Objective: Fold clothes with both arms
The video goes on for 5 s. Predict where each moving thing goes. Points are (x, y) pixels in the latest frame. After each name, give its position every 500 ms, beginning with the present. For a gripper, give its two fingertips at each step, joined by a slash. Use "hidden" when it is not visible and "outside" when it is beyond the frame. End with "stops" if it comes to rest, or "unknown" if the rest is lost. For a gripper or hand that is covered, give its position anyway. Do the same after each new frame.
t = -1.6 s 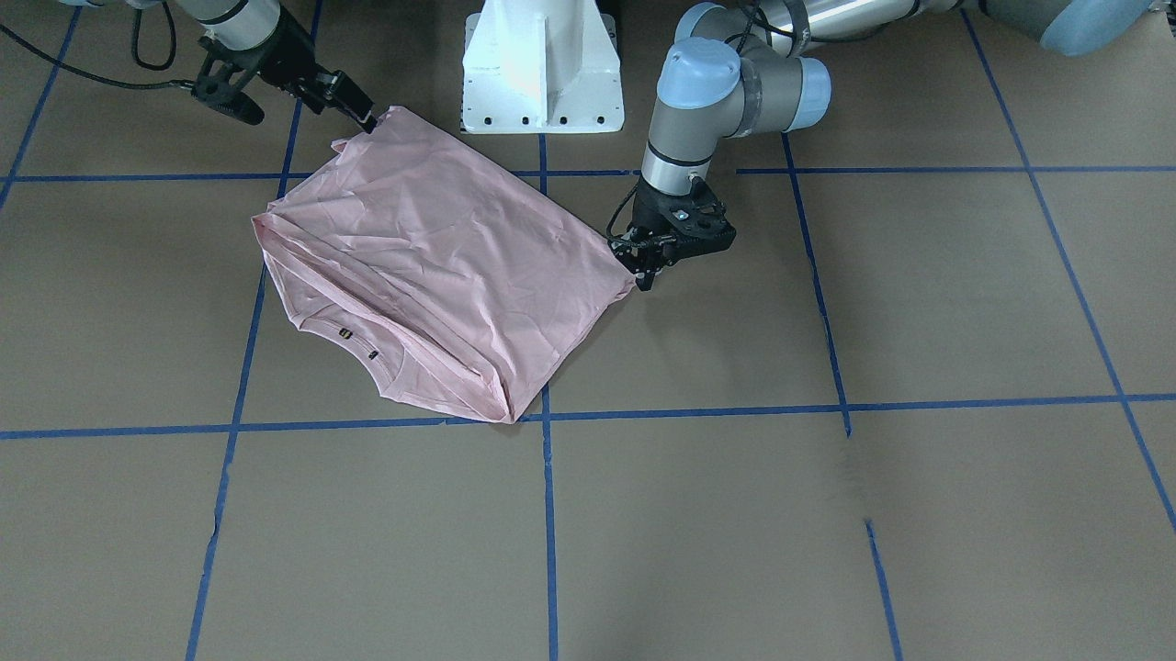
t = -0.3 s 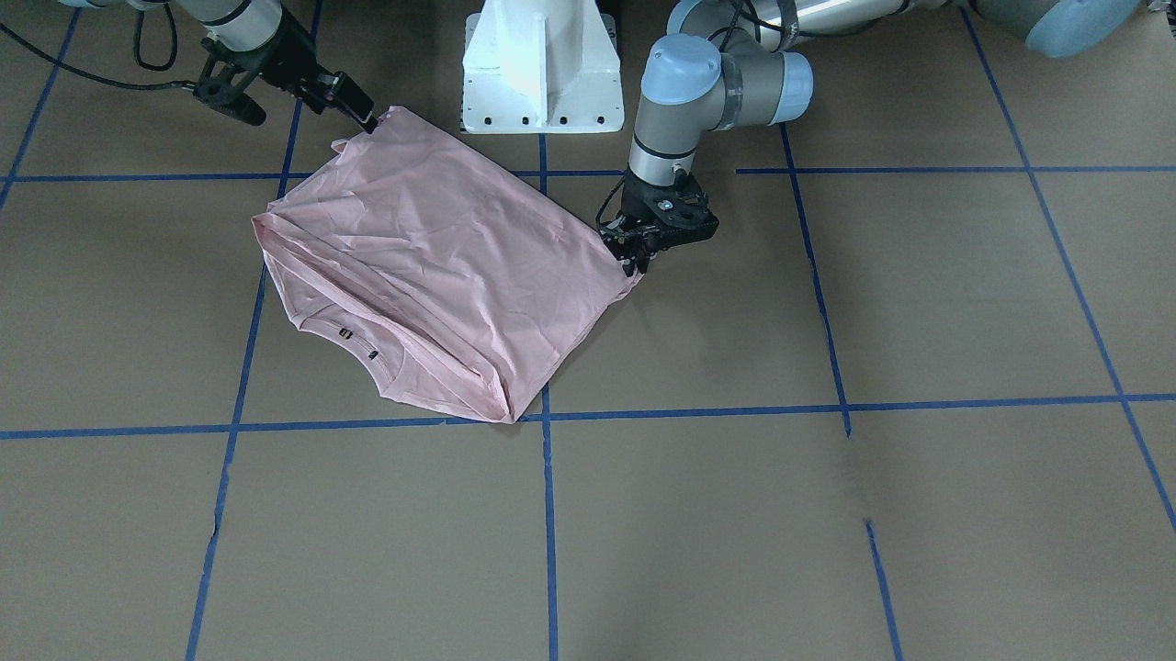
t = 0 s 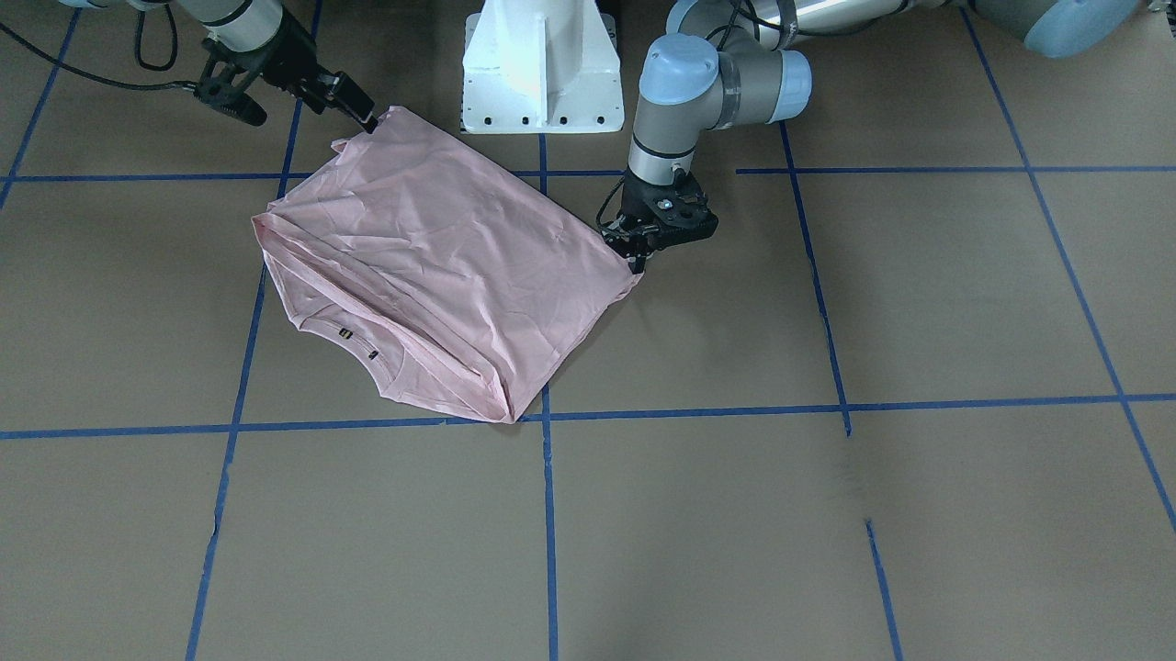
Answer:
pink T-shirt: (443, 270) (455, 281) (466, 292) (502, 341) (518, 363) (526, 372) stops
robot's left gripper: (634, 275)/(634, 275) (636, 277)/(636, 277) (660, 323)/(660, 323) (670, 453)/(670, 453) (676, 535)/(674, 536) (691, 537)/(658, 542) (702, 451)/(667, 451) (702, 437)/(666, 438) stops
robot's right gripper: (372, 130)/(325, 112) (374, 130)/(326, 112) (376, 130)/(329, 112) (376, 136)/(329, 119) (375, 143)/(328, 125) (408, 172)/(361, 156) (448, 200)/(405, 185) (457, 222)/(421, 207) (449, 237)/(416, 223) (449, 242)/(419, 229) (446, 244)/(421, 233)

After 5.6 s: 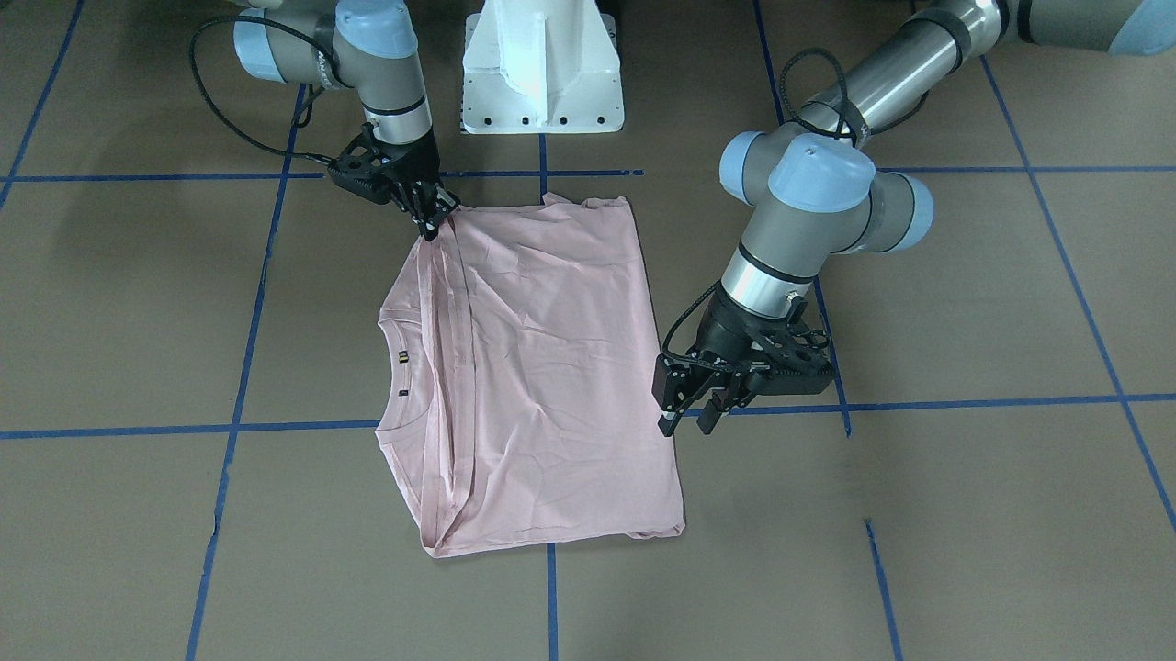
robot's left gripper: (700, 435)/(663, 436) (701, 435)/(664, 436) (701, 435)/(664, 436) (701, 434)/(664, 436) (699, 433)/(662, 435) (698, 432)/(661, 434) (696, 431)/(660, 433) (695, 430)/(659, 432) (671, 376)/(636, 380) (646, 270)/(614, 275) (637, 218)/(609, 227)

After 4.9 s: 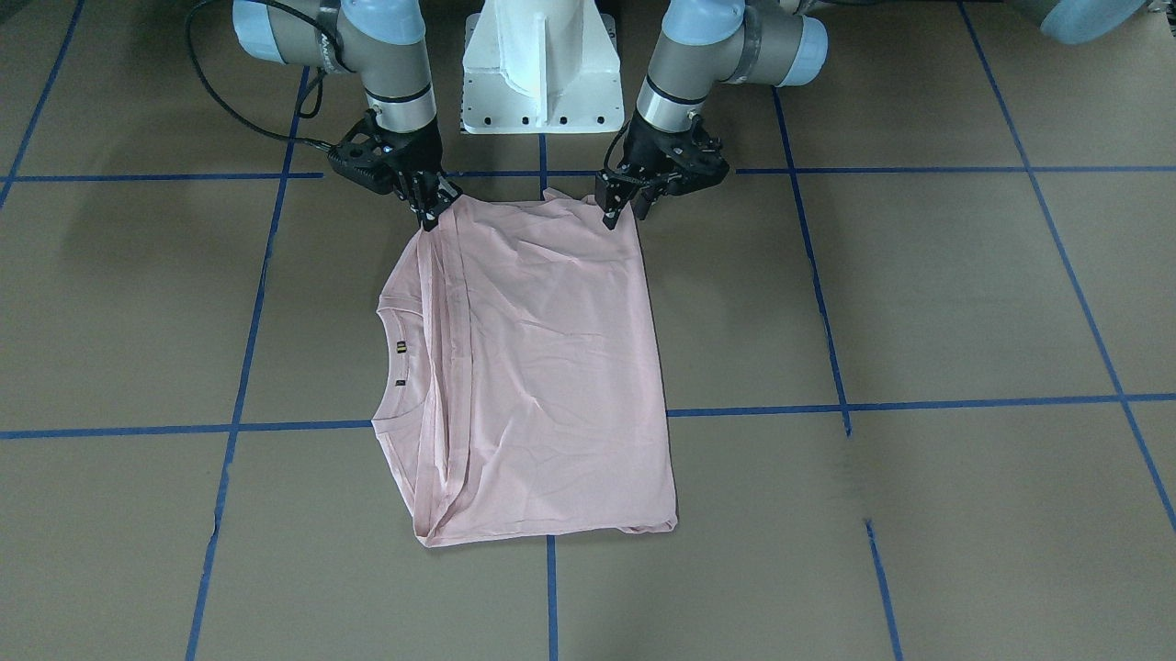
pink T-shirt: (526, 369) (526, 369) (526, 369) (525, 354) (523, 325) (522, 297) (525, 332) (526, 358) (526, 369) stops
robot's left gripper: (636, 223)/(607, 231) (640, 211)/(612, 220) (635, 207)/(612, 214) (628, 206)/(613, 211) (617, 194)/(617, 194) (620, 121)/(620, 121) (636, 208)/(635, 208) (651, 301)/(651, 301) (700, 436)/(687, 440) (755, 461)/(728, 465) (902, 423)/(871, 419)
robot's right gripper: (430, 230)/(428, 229) (429, 230)/(427, 229) (429, 230)/(427, 229) (429, 230)/(427, 229) (428, 226)/(426, 225) (413, 169)/(411, 168) (419, 239)/(418, 238) (419, 336)/(417, 335) (422, 482)/(408, 474) (360, 542)/(299, 517) (137, 535)/(64, 517)

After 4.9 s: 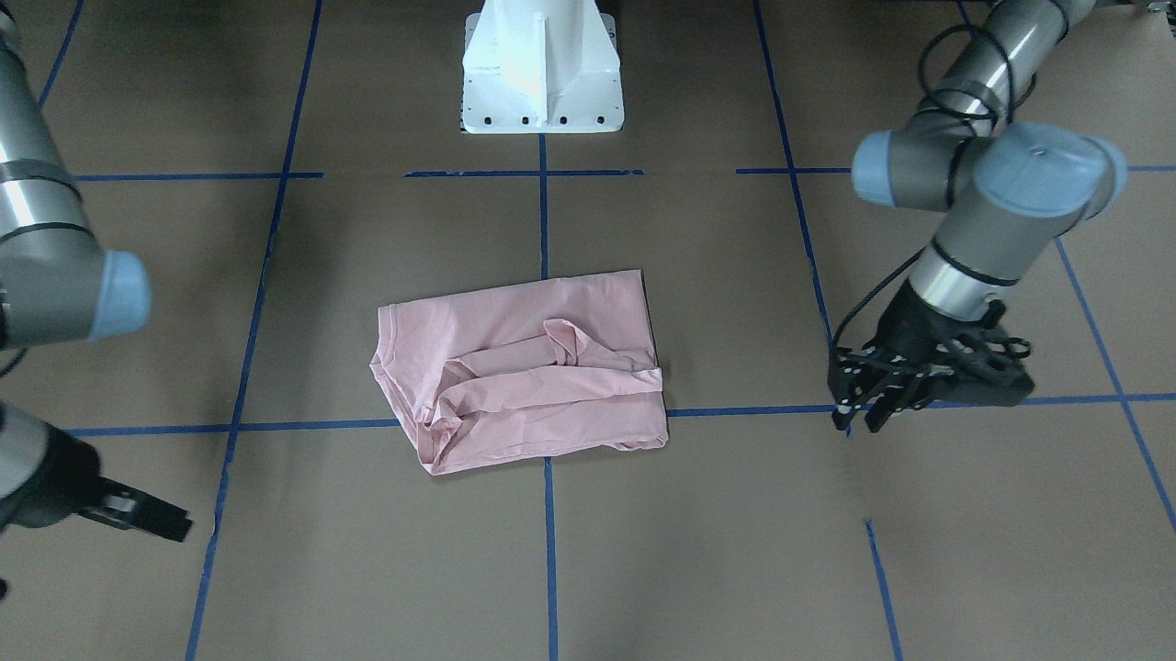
robot's left gripper: (864, 434)/(834, 432) (1109, 365)/(1074, 355) outside outside outside outside outside outside outside outside outside
robot's right gripper: (199, 538)/(127, 517) outside outside outside outside outside stops

